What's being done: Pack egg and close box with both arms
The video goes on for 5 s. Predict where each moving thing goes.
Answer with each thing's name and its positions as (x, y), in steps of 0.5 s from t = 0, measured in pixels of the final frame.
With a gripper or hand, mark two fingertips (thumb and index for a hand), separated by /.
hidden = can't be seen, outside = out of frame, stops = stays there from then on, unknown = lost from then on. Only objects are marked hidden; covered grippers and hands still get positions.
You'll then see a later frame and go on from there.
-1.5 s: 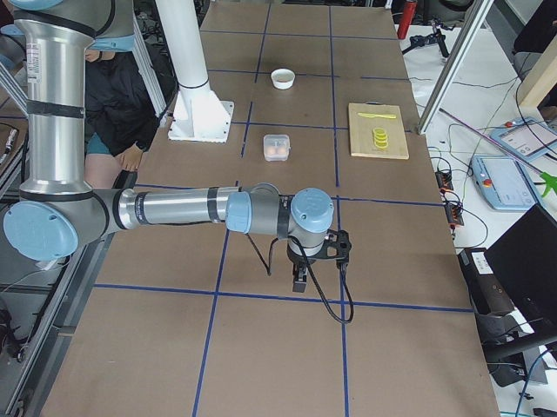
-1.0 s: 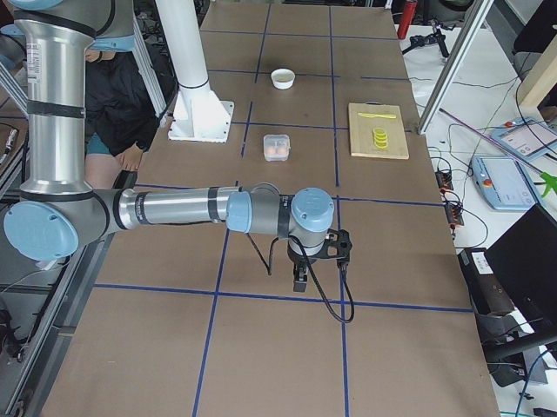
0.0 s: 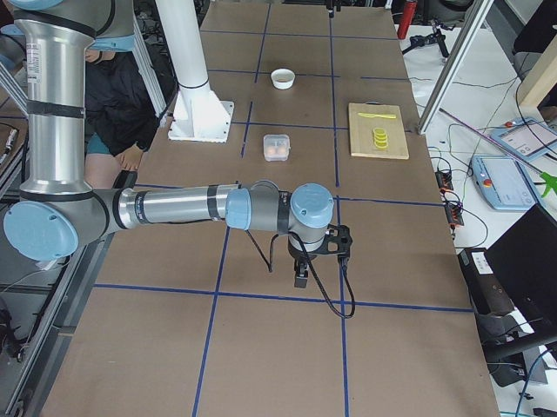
robot's left gripper: (336, 14)/(329, 20) (312, 34)/(310, 39) (287, 52)/(290, 59) (279, 62)/(283, 70) (282, 69)/(285, 76) (279, 72)/(282, 80) (277, 75)/(280, 83) stops

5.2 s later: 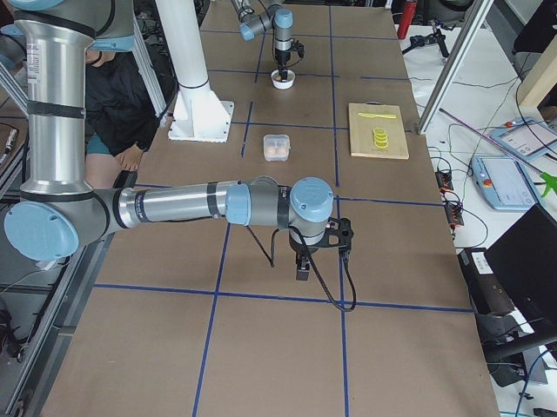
brown egg: hidden hidden hidden hidden (280, 82) (284, 80) (290, 78) (293, 81) (285, 108) (279, 125) (276, 134)
robot's left gripper: (279, 79)/(281, 86) (279, 78)/(281, 85) (278, 78)/(280, 85) (276, 79)/(278, 86) (276, 80)/(277, 86) (278, 73)/(280, 80) (287, 61)/(290, 67) (295, 82)/(297, 84) (283, 114)/(283, 115) (283, 130)/(282, 130) (281, 137)/(280, 137)

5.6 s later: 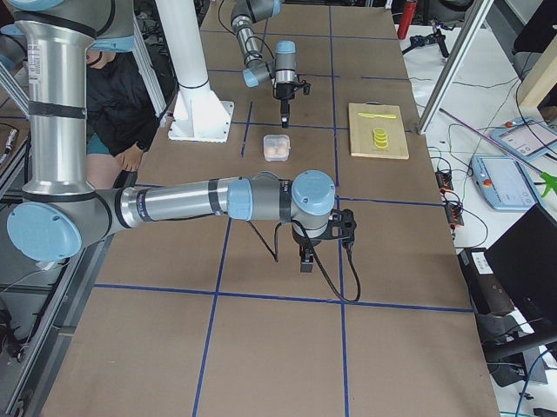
human hand (with wristwatch) on the right: (122, 159)/(124, 168) (121, 159)/(123, 168) (120, 158)/(123, 169) (120, 161)/(123, 172) (122, 160)/(124, 171) (124, 159)/(126, 170) (125, 158)/(127, 169) (125, 156)/(125, 168) (124, 151)/(123, 162) (116, 118)/(113, 125) (108, 84)/(102, 87)
robot's left gripper: (284, 130)/(283, 130) (295, 108)/(294, 109) (310, 74)/(309, 79) (333, 30)/(331, 37) (346, 3)/(342, 12) (347, 1)/(342, 11) (345, 3)/(340, 12) (340, 5)/(333, 15) outside/(333, 2) outside outside
robot's right gripper: (306, 234)/(305, 265) (309, 218)/(308, 248) (305, 184)/(305, 210) (286, 174)/(284, 189) (272, 167)/(272, 167) (272, 146)/(272, 146) (273, 117)/(273, 117) (284, 91)/(283, 100) (311, 92)/(308, 111) (328, 137)/(334, 156) (318, 208)/(325, 232)

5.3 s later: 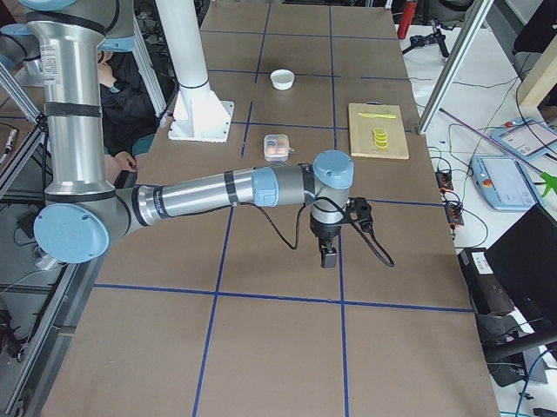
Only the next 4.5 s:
human hand (with wristwatch) on the right: (104, 63)/(96, 63) (103, 64)/(94, 64) (102, 64)/(92, 65) (101, 64)/(91, 66) (101, 63)/(90, 65) (100, 63)/(90, 64) (102, 65)/(92, 67) (104, 67)/(94, 71) (104, 83)/(96, 88) (101, 111)/(96, 117)
robot's right gripper: (318, 238)/(324, 266) (313, 256)/(319, 285) (311, 257)/(315, 287) (310, 267)/(312, 298) (310, 272)/(311, 303) (311, 263)/(309, 295) (312, 262)/(309, 294) (313, 262)/(311, 294) (314, 267)/(313, 299) (314, 269)/(314, 300)

